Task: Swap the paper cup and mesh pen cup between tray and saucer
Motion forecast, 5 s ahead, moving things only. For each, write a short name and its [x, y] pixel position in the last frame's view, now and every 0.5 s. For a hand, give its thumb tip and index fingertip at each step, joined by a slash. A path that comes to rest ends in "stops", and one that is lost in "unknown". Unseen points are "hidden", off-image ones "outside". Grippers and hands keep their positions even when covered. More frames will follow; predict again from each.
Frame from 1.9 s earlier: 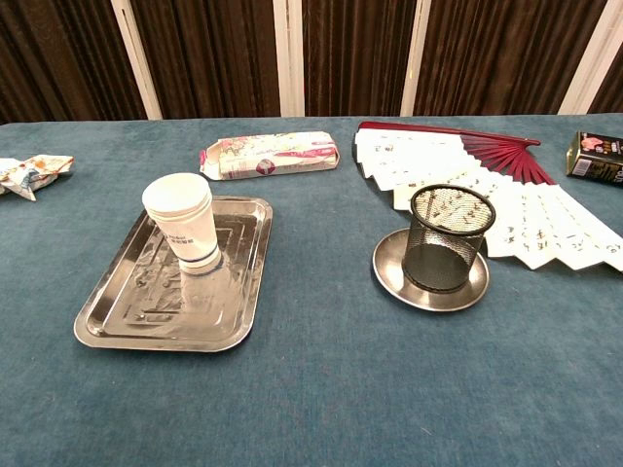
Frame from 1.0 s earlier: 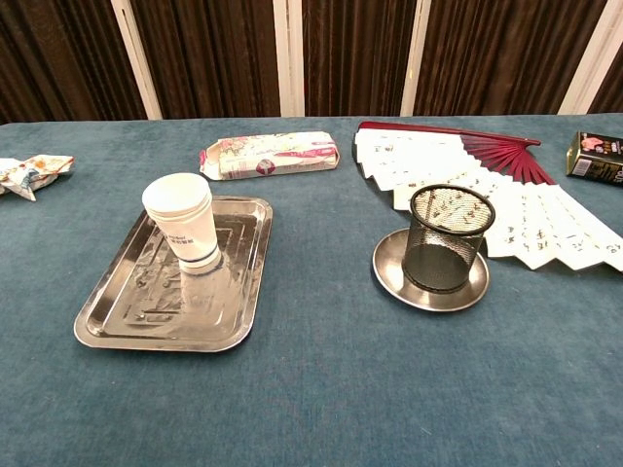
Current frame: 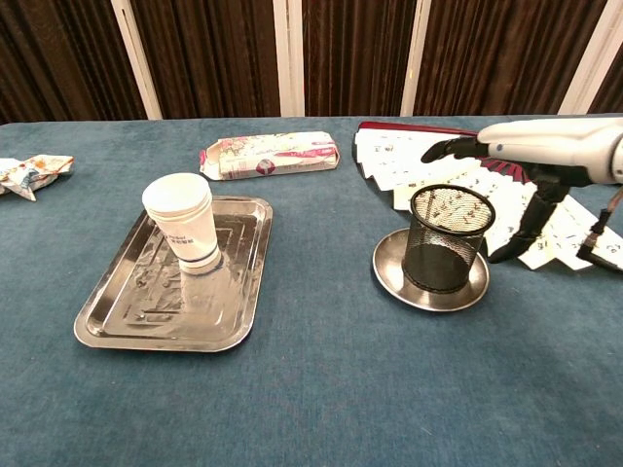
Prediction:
black mesh pen cup: [446, 238] [447, 246] [395, 202] [328, 191] [328, 204] stops
white paper cup: [185, 220] [185, 220] [185, 220] [185, 220] [185, 220] [185, 220] [185, 220] [185, 220] [179, 216] [215, 200] [278, 229]
left robot hand: outside outside outside outside outside outside [83, 206]/[138, 103] [138, 229]/[184, 139] [177, 234]/[208, 172] [213, 210]/[240, 159] [276, 243]/[309, 186]
right robot hand: [491, 259]/[423, 160] [466, 261]/[420, 196] [410, 218]/[370, 155] [339, 203]/[309, 147] [356, 203]/[311, 123] [570, 189]/[530, 87] outside outside outside outside outside

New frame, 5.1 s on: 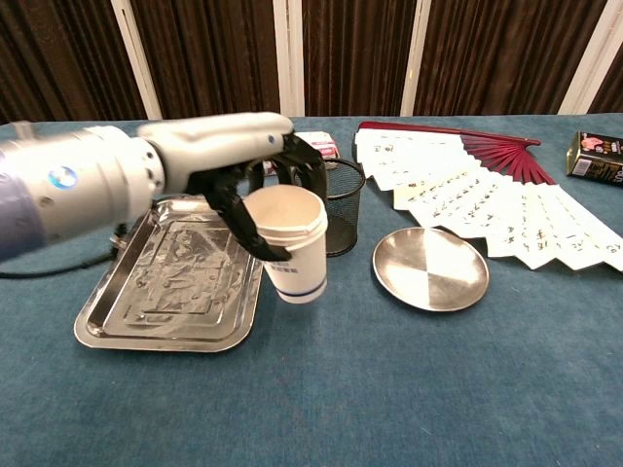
black mesh pen cup: [328, 206] [331, 201] [328, 206] [328, 206] [328, 206] [328, 206] [328, 206] [319, 200] [262, 171] [178, 198] [168, 230]
white paper cup: [289, 242] [324, 262] stops
left robot hand: [289, 257]/[322, 199] [308, 294]/[349, 218] [335, 296]/[385, 207] [382, 184]/[414, 91] [366, 185]/[388, 110] [334, 214]/[364, 146] [313, 218]/[360, 170] [322, 209]/[351, 161] [271, 180]/[294, 126] [178, 204]/[208, 149] [154, 217]/[188, 145]

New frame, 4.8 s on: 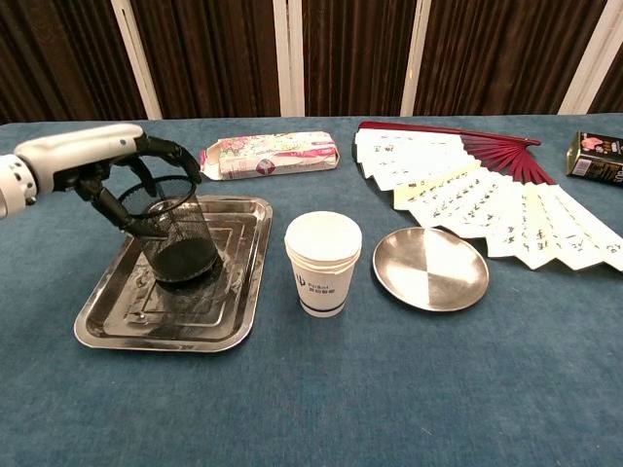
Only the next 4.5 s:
white paper cup: [324, 262] [324, 262] [324, 262] [324, 262] [324, 262] [325, 256] [385, 212] [434, 219] [447, 231] [445, 233]
left robot hand: [165, 235]/[199, 181] [136, 190]/[173, 91] outside outside outside outside outside outside outside outside
right robot hand: outside outside [538, 269]/[458, 147] [416, 304]/[339, 187] [356, 295]/[295, 190] [343, 274]/[306, 202] [401, 225]/[373, 162] [450, 230]/[421, 171] [481, 240]/[436, 158] outside

